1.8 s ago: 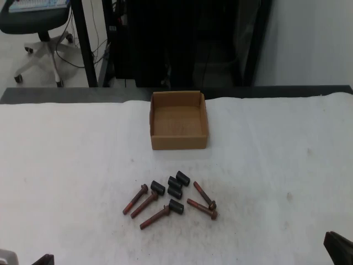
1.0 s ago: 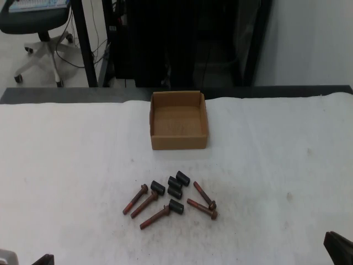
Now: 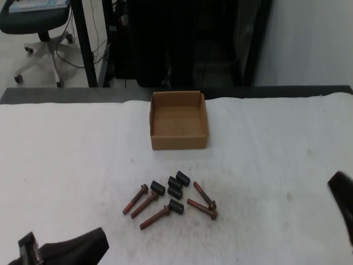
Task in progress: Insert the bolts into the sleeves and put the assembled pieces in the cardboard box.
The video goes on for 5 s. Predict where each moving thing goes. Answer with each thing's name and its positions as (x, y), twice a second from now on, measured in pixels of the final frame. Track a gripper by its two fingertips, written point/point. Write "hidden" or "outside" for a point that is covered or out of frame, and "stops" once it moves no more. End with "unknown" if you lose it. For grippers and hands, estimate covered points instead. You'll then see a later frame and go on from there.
rusty bolt: (136, 199) (136, 199) (136, 199) (136, 199) (136, 200) (136, 200) (124, 174) (105, 131) (85, 88) (60, 106) (49, 123)
left gripper: (101, 229)/(106, 243) (143, 199)/(150, 225) (141, 187)/(161, 199) (137, 197)/(159, 204) (138, 199)/(155, 205) (139, 198)/(151, 203) (132, 168)/(139, 174) (117, 119)/(124, 127) (103, 69)/(108, 80) (73, 89)/(82, 108) (60, 108)/(71, 132)
right gripper: (329, 183)/(338, 173) (296, 174)/(300, 165) (279, 136)/(281, 127) (276, 129)/(278, 120) (276, 130)/(279, 120) (276, 130)/(279, 120) (262, 136)/(264, 125) (238, 148)/(239, 134) (213, 159)/(215, 142) (173, 195)/(176, 171) (156, 211)/(160, 183)

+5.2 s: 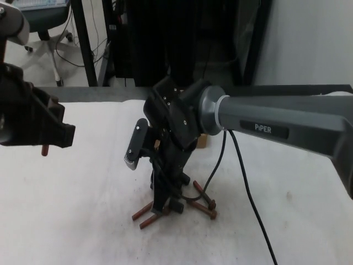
rusty bolt: (49, 126) (49, 125) (49, 125) (49, 125) (49, 125) (50, 120) (55, 92) (120, 9) (147, 12) (150, 20) (153, 28)
black sleeve: (158, 188) (157, 187) (156, 187) (156, 186) (156, 186) (156, 178) (154, 135) (203, 75) (197, 113) (181, 106) (165, 99)
left gripper: (60, 112)/(71, 135) (60, 112)/(70, 138) (60, 112)/(70, 138) (60, 112)/(70, 138) (60, 112)/(70, 138) (60, 106)/(70, 131) (63, 77)/(73, 97) (112, 0)/(120, 0) (138, 0)/(145, 0) (142, 0)/(149, 5) (145, 0)/(152, 10)
right gripper: (157, 211)/(161, 182) (156, 208)/(160, 180) (155, 206)/(159, 180) (155, 206)/(158, 181) (155, 203)/(158, 184) (154, 191)/(157, 175) (150, 141)/(155, 130) (201, 84)/(204, 67) (192, 121)/(199, 108) (176, 115)/(182, 101) (159, 110)/(166, 94)

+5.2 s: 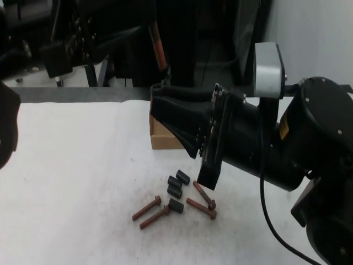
rusty bolt: (154, 31) (155, 34) (157, 42) (157, 47) (158, 53) (159, 60) (161, 77) (171, 108) (186, 76) (189, 86) (179, 115)
black sleeve: (158, 96) (165, 97) (167, 97) (169, 96) (167, 99) (166, 101) (166, 101) (169, 95) (182, 66) (185, 79) (177, 111)
left gripper: (147, 0)/(153, 12) (148, 2)/(154, 15) (149, 10)/(156, 23) (150, 16)/(157, 29) (151, 23)/(157, 37) (151, 31)/(158, 44) (154, 40)/(159, 55) (142, 38)/(146, 51) (88, 18)/(93, 19) (106, 91)/(110, 99) (104, 106)/(107, 114)
right gripper: (153, 107)/(159, 91) (161, 109)/(167, 92) (163, 109)/(169, 92) (164, 108)/(171, 91) (163, 110)/(169, 94) (162, 113)/(168, 96) (161, 113)/(168, 96) (164, 106)/(170, 90) (176, 75)/(182, 62) (177, 86)/(184, 75) (166, 109)/(176, 101)

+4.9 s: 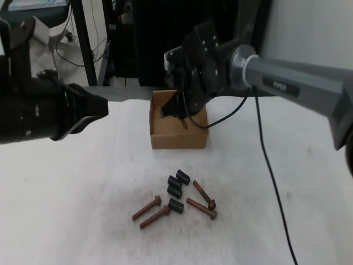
rusty bolt: (180, 115) (178, 118) (175, 121) stops
rusty bolt: (147, 208) (147, 208) (147, 208) (147, 208) (147, 208) (147, 208) (147, 208) (147, 208) (147, 208) (147, 208) (142, 196)
black sleeve: (178, 110) (177, 116) (176, 121) stops
left gripper: (103, 101)/(106, 109) (108, 126)/(111, 134) (114, 151)/(116, 159) (142, 194)/(146, 216) (142, 185)/(161, 193) (141, 198)/(159, 210) (140, 208)/(158, 224) (141, 206)/(160, 222) (142, 207)/(161, 223) (143, 210)/(160, 225) (143, 196)/(153, 206)
right gripper: (165, 112)/(176, 105) (168, 97)/(176, 84) (171, 82)/(175, 64) (213, 71)/(209, 57) (272, 110)/(266, 96) (277, 115)/(273, 99) (281, 119)/(279, 100) (281, 119)/(279, 100) (281, 119)/(279, 100) (281, 119)/(279, 100) (277, 112)/(274, 94)

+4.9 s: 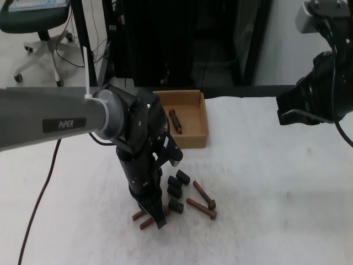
rusty bolt: (147, 208) (122, 148) (84, 64) (68, 88) (72, 140) (69, 139) (66, 133) (66, 132) (68, 98) (73, 12) (127, 0)
black sleeve: (183, 178) (183, 178) (183, 178) (183, 178) (183, 178) (183, 178) (183, 178) (183, 178) (183, 152) (181, 87) (187, 70)
left gripper: (146, 208)/(156, 218) (131, 148)/(142, 160) (93, 53)/(98, 64) (74, 73)/(77, 90) (81, 129)/(82, 148) (79, 129)/(79, 148) (76, 123)/(74, 145) (76, 123)/(74, 145) (76, 88)/(76, 105) (75, 0)/(79, 7) (122, 0)/(130, 0)
right gripper: (281, 119)/(279, 100) (258, 83)/(256, 70) (191, 154)/(205, 146) (175, 171)/(188, 160) (183, 192)/(188, 174) (185, 195)/(189, 175) (185, 194)/(187, 175) (184, 193)/(186, 176) (183, 165)/(185, 149) (180, 96)/(184, 82) (186, 85)/(189, 66)

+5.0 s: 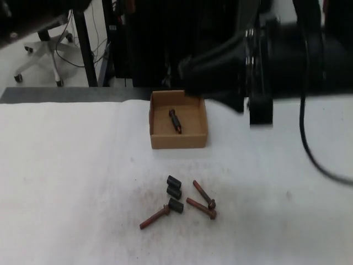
rusty bolt: (127, 0) (165, 0) (165, 2) (164, 8) (165, 21) (163, 19) (163, 15) (166, 16) (169, 20) (170, 25) (170, 29)
black sleeve: (187, 70) (171, 89) (173, 75) (174, 69) (175, 67) (172, 71) (171, 74) (171, 72) (171, 71) (177, 70) (182, 67)
left gripper: (122, 0)/(130, 0) (160, 0)/(167, 0) (159, 0)/(166, 0) (160, 0)/(167, 2) (162, 0)/(169, 8) (159, 0)/(166, 4) (159, 0)/(166, 0) (163, 0)/(170, 0) (167, 0)/(174, 3) (169, 0)/(175, 9) (170, 0)/(176, 14)
right gripper: (186, 85)/(189, 66) (167, 105)/(174, 85) (167, 92)/(175, 71) (168, 86)/(176, 65) (169, 82)/(178, 63) (167, 87)/(176, 68) (165, 90)/(174, 70) (165, 88)/(174, 68) (166, 87)/(175, 67) (172, 85)/(181, 66) (176, 82)/(186, 63)

